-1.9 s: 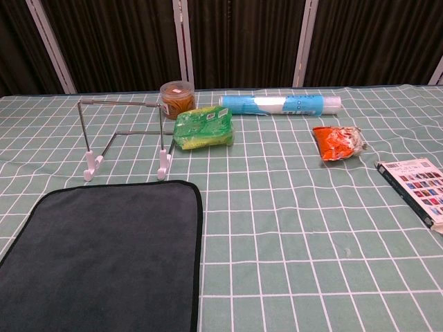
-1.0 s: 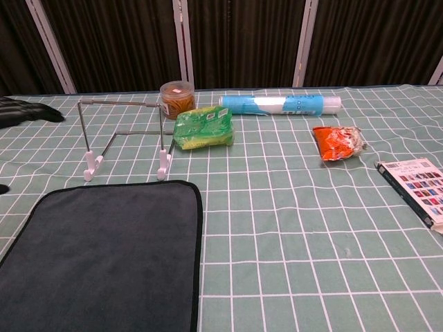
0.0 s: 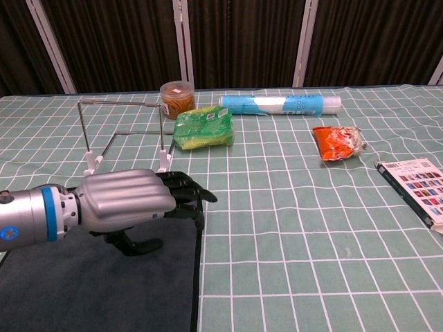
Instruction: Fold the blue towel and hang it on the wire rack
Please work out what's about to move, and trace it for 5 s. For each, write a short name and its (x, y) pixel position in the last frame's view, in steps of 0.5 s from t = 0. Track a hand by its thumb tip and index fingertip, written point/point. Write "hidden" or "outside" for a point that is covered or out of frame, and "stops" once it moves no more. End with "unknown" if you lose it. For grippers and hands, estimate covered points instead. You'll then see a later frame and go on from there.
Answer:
blue and grey towel: (101, 261) (101, 261) (100, 261) (99, 261) (97, 261) (85, 260) (69, 260) (56, 260) (48, 260) stops
five-fingered robot hand: (163, 243)/(201, 229) (173, 252)/(206, 242) (173, 250)/(195, 246) (178, 249)/(188, 249) (173, 246)/(178, 248) (144, 240)/(149, 242) (98, 240)/(104, 241) (55, 243)/(61, 242) (15, 243)/(20, 242) (2, 247)/(7, 244) (0, 213)/(29, 167)

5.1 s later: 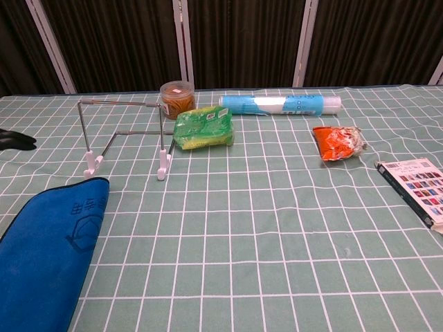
blue and grey towel: (46, 259) (46, 259) (46, 259) (46, 259) (46, 259) (46, 259) (53, 247) (87, 191) (104, 116) (113, 105) (114, 119)
five-fingered robot hand: (0, 204)/(35, 147) (18, 181)/(45, 157) (64, 191)/(87, 169) (90, 197)/(110, 177) (100, 198)/(114, 187) (101, 194)/(106, 188) (92, 170)/(97, 164) (76, 86)/(81, 78) (82, 19)/(87, 10) (112, 15)/(118, 7) (128, 48)/(142, 20)

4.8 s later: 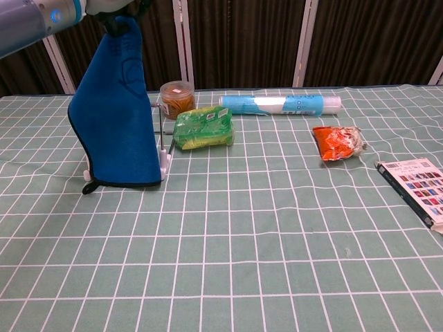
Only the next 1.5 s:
blue and grey towel: (114, 112) (114, 128) stops
five-fingered robot hand: (129, 28)/(137, 18) (127, 77)/(150, 23) (126, 68)/(122, 27) outside

